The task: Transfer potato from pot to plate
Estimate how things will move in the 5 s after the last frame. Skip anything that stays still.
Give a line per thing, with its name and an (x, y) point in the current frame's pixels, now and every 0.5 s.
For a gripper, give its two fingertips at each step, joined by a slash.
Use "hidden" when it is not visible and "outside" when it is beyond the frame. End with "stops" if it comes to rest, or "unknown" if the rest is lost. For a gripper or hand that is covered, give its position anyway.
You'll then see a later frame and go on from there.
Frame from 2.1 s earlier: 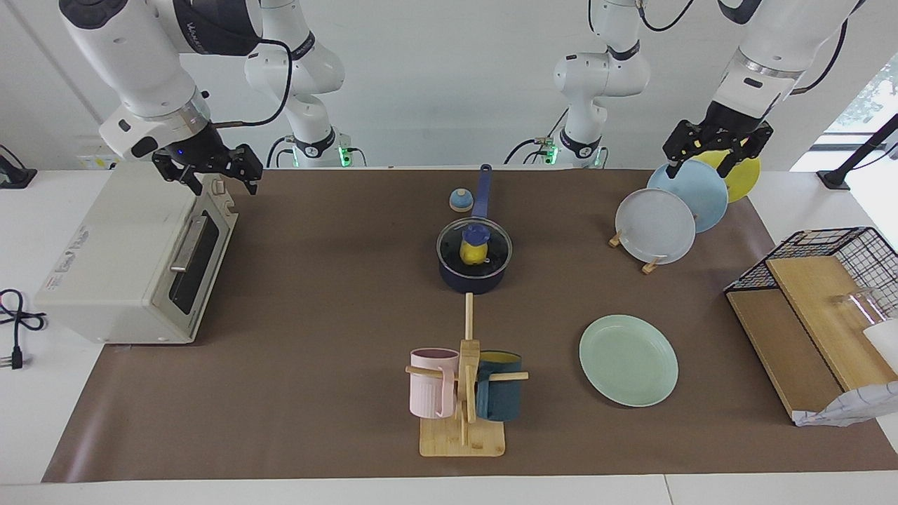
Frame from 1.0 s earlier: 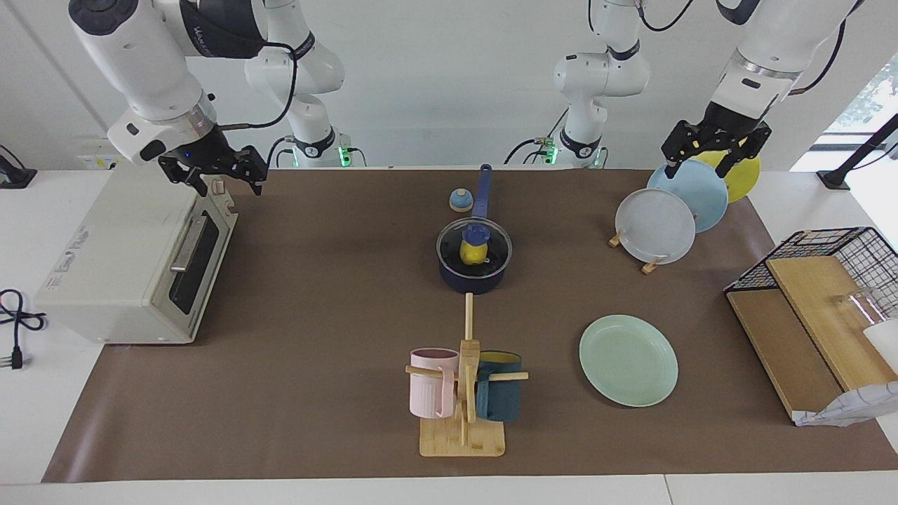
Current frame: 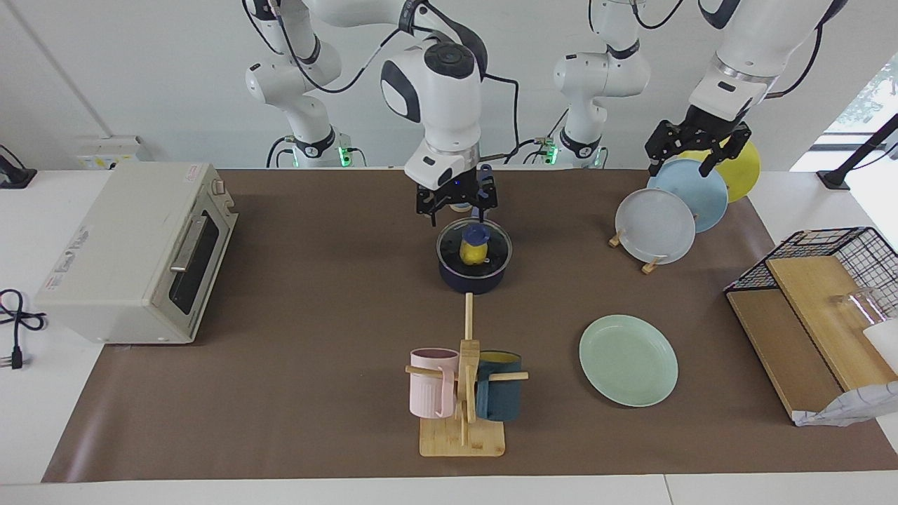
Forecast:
glass lid with blue knob: (474, 247) (474, 247) (474, 247) (474, 247) (474, 247) (411, 265) (313, 283) (279, 288) stops
robot's left gripper: (656, 173)/(703, 173) (657, 174)/(704, 174) (656, 175)/(702, 175) (642, 174)/(689, 175) (631, 171)/(677, 174) (608, 169)/(654, 170) (520, 197)/(560, 193) (472, 249)/(508, 241) (460, 253)/(496, 247) (455, 256)/(491, 251) (453, 255)/(489, 252)
robot's right gripper: (435, 224)/(478, 220) (461, 233)/(501, 228) (459, 239)/(497, 235) (462, 240)/(489, 238) (463, 240)/(489, 238) (400, 258)/(429, 254) (285, 273)/(315, 266) (265, 283)/(292, 274) (259, 280)/(285, 272) (260, 280)/(288, 271) (237, 265)/(279, 253)

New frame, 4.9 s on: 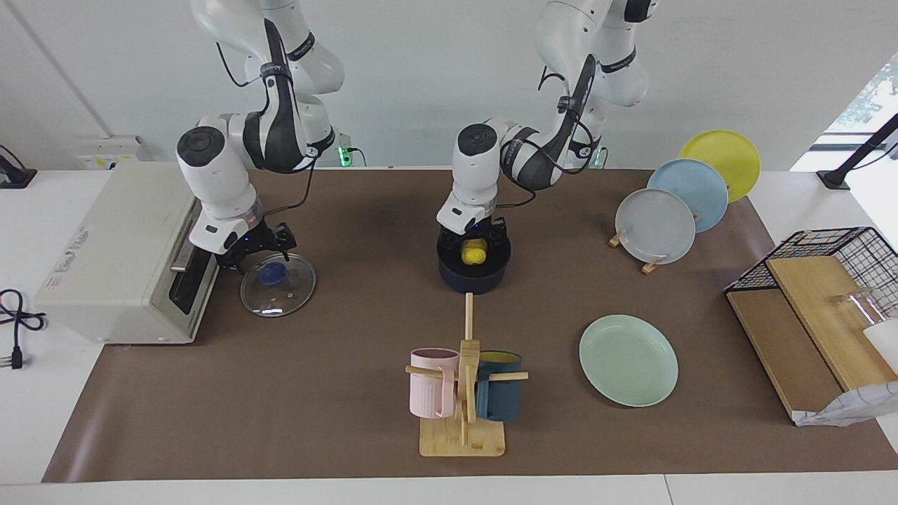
yellow potato: (474, 250) (474, 250) (475, 249) (479, 246) (542, 241) (632, 282) (639, 329) (626, 340) (620, 342) stops
robot's left gripper: (453, 255)/(489, 251) (454, 254)/(489, 251) (460, 255)/(484, 253) (461, 253)/(486, 250) (510, 237)/(539, 232) (636, 283)/(665, 280) (621, 349)/(647, 346) (612, 349)/(638, 347) (618, 341)/(659, 340) (684, 228)/(729, 225) (674, 156)/(718, 156)
robot's right gripper: (245, 272)/(285, 260) (215, 219)/(266, 212) (200, 207)/(253, 201) (203, 207)/(256, 201) (207, 198)/(259, 194) (203, 197)/(255, 193) stops

